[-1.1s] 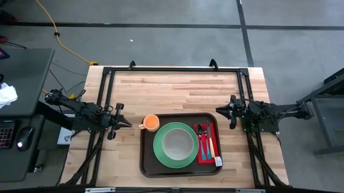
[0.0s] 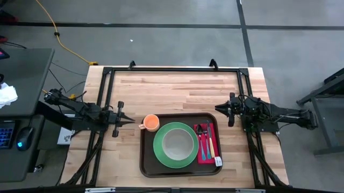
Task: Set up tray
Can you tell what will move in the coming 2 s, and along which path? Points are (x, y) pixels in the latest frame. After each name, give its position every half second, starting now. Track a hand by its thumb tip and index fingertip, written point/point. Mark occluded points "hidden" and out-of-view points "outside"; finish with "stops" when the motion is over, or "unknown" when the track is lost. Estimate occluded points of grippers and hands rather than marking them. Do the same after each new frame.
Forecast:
human hand: outside outside outside (10, 142)/(17, 145) (18, 133)/(28, 135)

